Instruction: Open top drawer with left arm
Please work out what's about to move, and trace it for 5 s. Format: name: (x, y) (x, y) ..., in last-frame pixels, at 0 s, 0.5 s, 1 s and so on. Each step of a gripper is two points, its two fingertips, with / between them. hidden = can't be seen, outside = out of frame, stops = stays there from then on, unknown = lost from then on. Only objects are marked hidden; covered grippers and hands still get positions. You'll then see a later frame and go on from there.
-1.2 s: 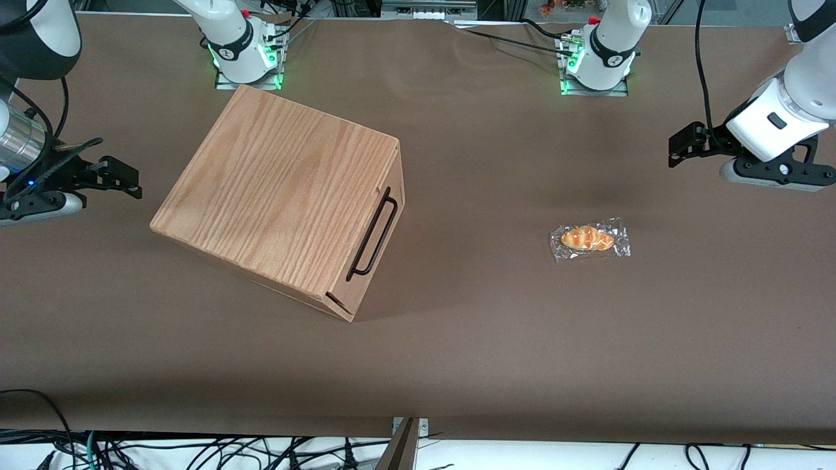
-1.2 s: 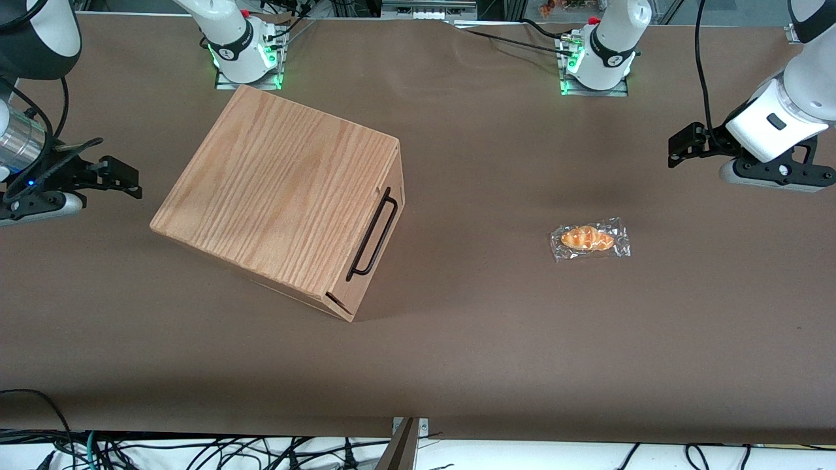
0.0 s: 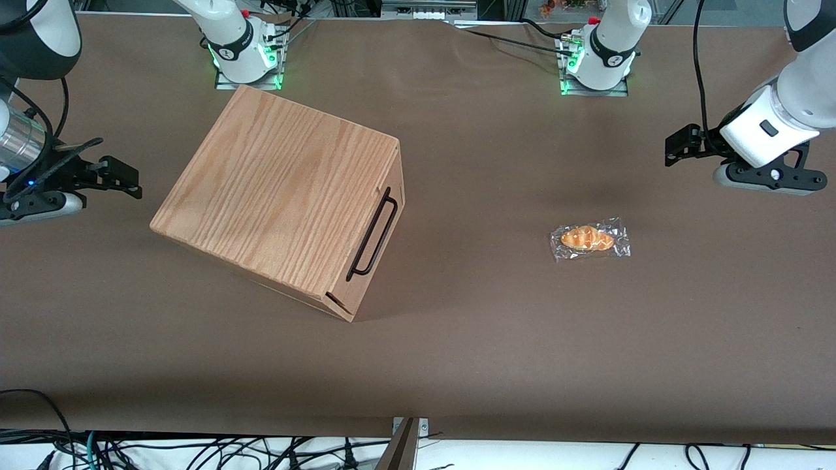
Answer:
wooden top drawer with black handle: (300, 208) (300, 208) (300, 208) (300, 208) (300, 208) (300, 208) (300, 208) (300, 208) (309, 211) (319, 214) (337, 221)
gripper: (668, 161)/(720, 167) (668, 161)/(719, 168) (666, 161)/(718, 168) (601, 166)/(646, 179) (495, 208)/(538, 224) (409, 228)/(450, 242) (386, 233)/(425, 247) (377, 230)/(415, 245) (379, 236)/(417, 250) (394, 248)/(432, 262) (411, 257)/(449, 271)

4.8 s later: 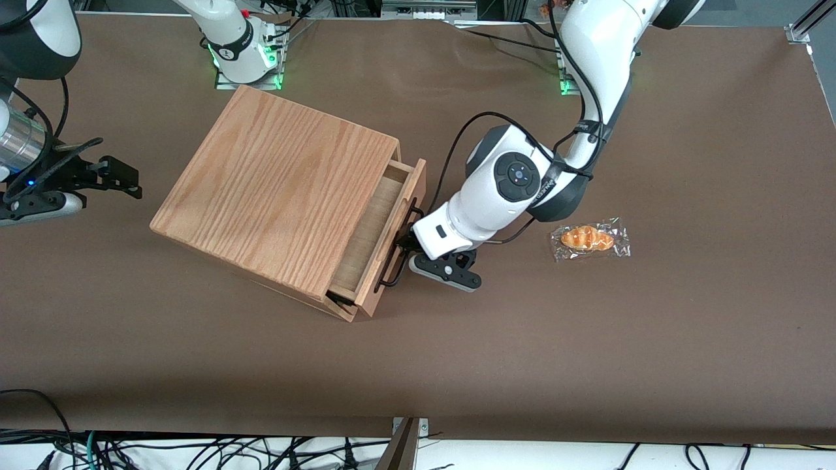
wooden top drawer with black handle: (327, 217) (361, 230) (366, 231) (370, 232) stops
gripper: (403, 253)/(441, 267) (436, 267)/(473, 281) (441, 269)/(478, 284) (445, 271)/(483, 285) (447, 270)/(484, 285) (447, 270)/(485, 283) (473, 256)/(512, 269) (571, 233)/(615, 246) (632, 192)/(683, 202) (664, 168)/(715, 173) (674, 165)/(726, 171)

